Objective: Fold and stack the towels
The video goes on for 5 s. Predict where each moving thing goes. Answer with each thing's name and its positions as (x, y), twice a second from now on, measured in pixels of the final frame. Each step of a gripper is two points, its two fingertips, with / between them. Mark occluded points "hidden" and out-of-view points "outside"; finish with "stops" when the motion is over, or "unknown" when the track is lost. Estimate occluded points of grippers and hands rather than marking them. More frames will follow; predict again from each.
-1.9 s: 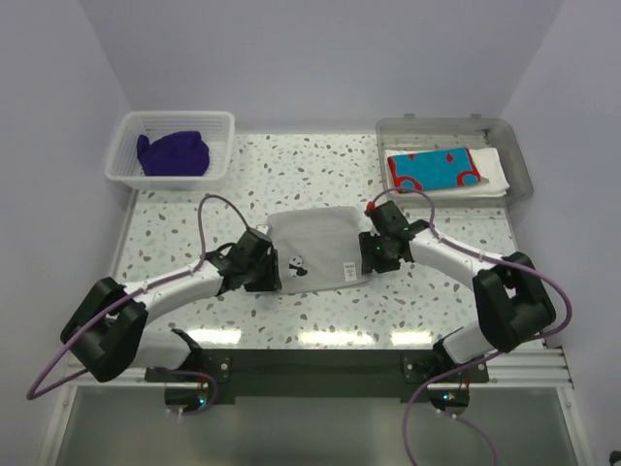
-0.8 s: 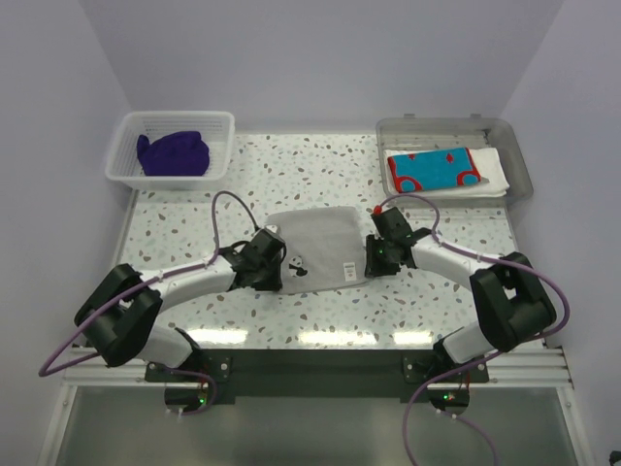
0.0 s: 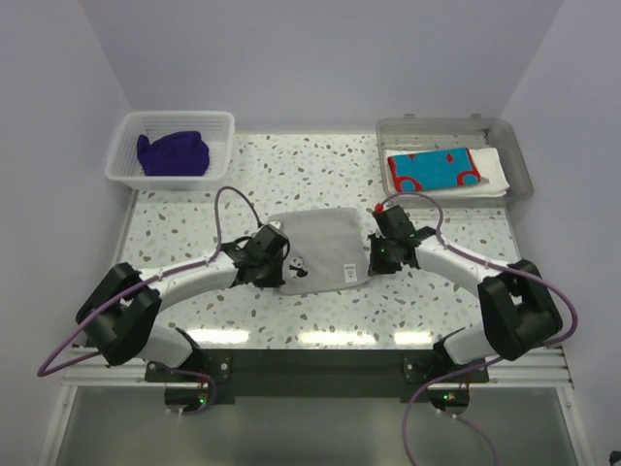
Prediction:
robot's left gripper: (280, 283)/(280, 283) (277, 278)/(279, 278) (278, 283)/(283, 283) (276, 289)/(282, 290) (276, 290)/(278, 290) (281, 274)/(282, 274) (280, 285)/(280, 285) (284, 283)/(285, 283) (276, 273)/(276, 273) (265, 291)/(265, 291) (269, 281)/(269, 281)
robot's right gripper: (369, 272)/(369, 272) (367, 266)/(367, 266) (367, 269)/(367, 269) (367, 270)/(367, 270) (366, 271)/(366, 271) (366, 269)/(366, 269) (364, 270)/(364, 270) (362, 271)/(362, 271) (358, 268)/(358, 268) (360, 289)/(360, 289) (356, 280)/(356, 280)

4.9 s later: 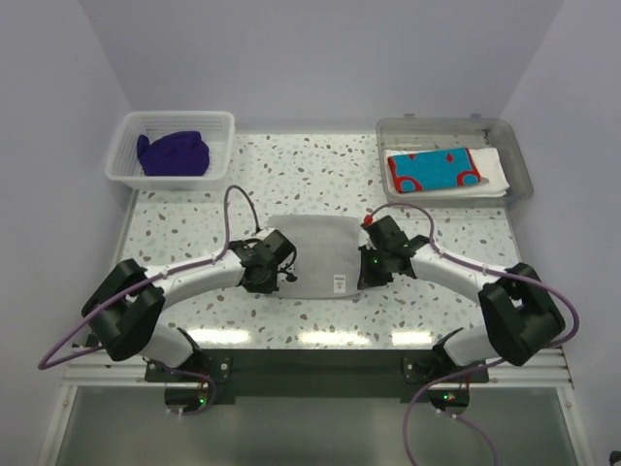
robot's left gripper: (266, 289)/(266, 289) (261, 291)/(261, 291) (248, 282)/(275, 283) (271, 231)/(284, 232) (272, 245)/(287, 246) (277, 215)/(281, 215) (268, 215)/(279, 217) (258, 195)/(284, 208) (268, 195)/(285, 212) (272, 204)/(286, 220) (274, 212)/(283, 222)
robot's right gripper: (359, 286)/(359, 286) (357, 292)/(357, 292) (349, 264)/(362, 263) (347, 218)/(350, 218) (354, 220)/(358, 219) (353, 211)/(356, 210) (353, 211)/(357, 209) (354, 207)/(360, 202) (352, 219)/(359, 211) (354, 218)/(354, 217) (354, 218)/(354, 218)

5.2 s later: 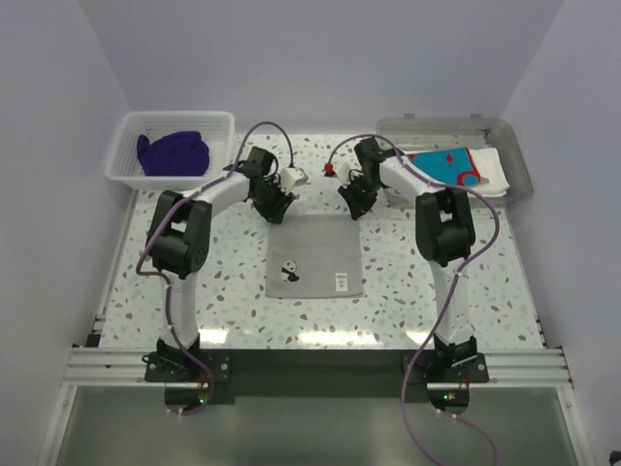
robot's left gripper: (274, 214)/(281, 222) (272, 216)/(276, 220) (274, 216)/(274, 216) (269, 205)/(269, 205) (264, 226)/(264, 227) (269, 254)/(269, 254) (267, 267)/(267, 267) (265, 271)/(266, 271) (256, 277)/(269, 279) (267, 258)/(284, 260) (270, 289)/(274, 289)
robot's right gripper: (354, 218)/(354, 218) (354, 218)/(354, 218) (353, 214)/(353, 214) (353, 194)/(353, 194) (355, 215)/(355, 215) (360, 236)/(360, 236) (358, 244)/(358, 244) (354, 247)/(354, 247) (353, 253)/(358, 250) (339, 243)/(346, 239) (341, 270)/(350, 269)

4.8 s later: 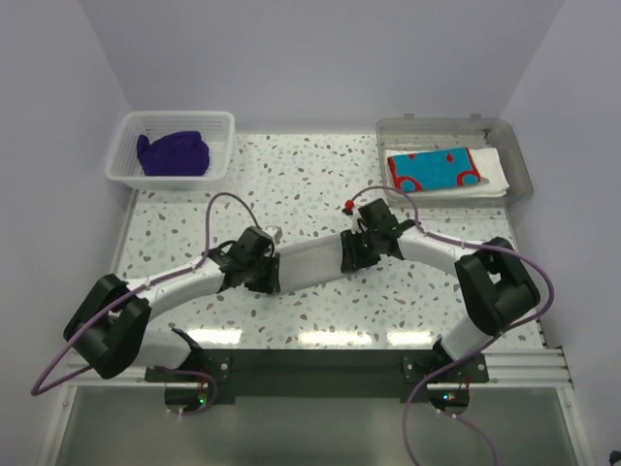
gray panda towel: (310, 264) (302, 263) (294, 262) (290, 261) (293, 262) (297, 263) (299, 264) (300, 264) (326, 226) (381, 157) (412, 144)
robot's left gripper: (272, 287)/(280, 288) (253, 273)/(265, 272) (279, 250)/(308, 263) (322, 273)/(336, 286) (323, 278)/(323, 278) (329, 274)/(330, 274) (329, 271)/(329, 271) (326, 268)/(336, 274) (269, 210)/(302, 218) (224, 232)/(256, 235) (224, 237)/(256, 239)
robot's right gripper: (342, 269)/(350, 267) (337, 268)/(351, 266) (372, 247)/(402, 250) (378, 259)/(408, 264) (363, 255)/(388, 264) (331, 248)/(349, 264) (318, 252)/(334, 270) (330, 265)/(330, 265) (356, 208)/(357, 208) (403, 141)/(403, 141) (448, 136)/(448, 136)

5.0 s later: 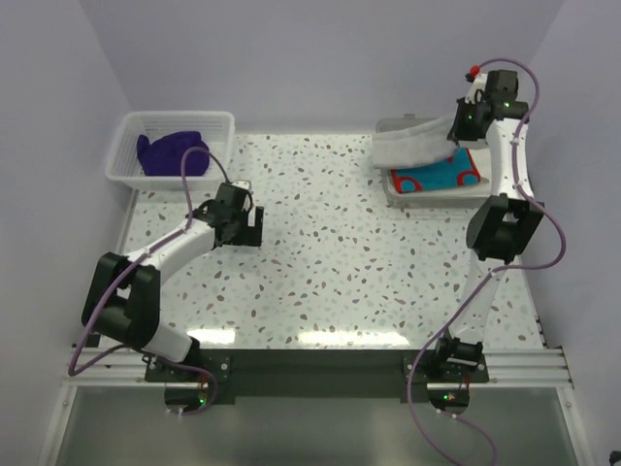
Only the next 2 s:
gray panda towel: (414, 144) (426, 156) (432, 165) stops
robot's left gripper: (224, 237)/(256, 240) (225, 241)/(256, 243) (224, 240)/(256, 243) (219, 223)/(252, 225) (166, 214)/(206, 208)
robot's right gripper: (449, 137)/(450, 137) (458, 144)/(459, 144) (459, 163)/(469, 162) (476, 158)/(510, 163) (503, 169)/(546, 188)

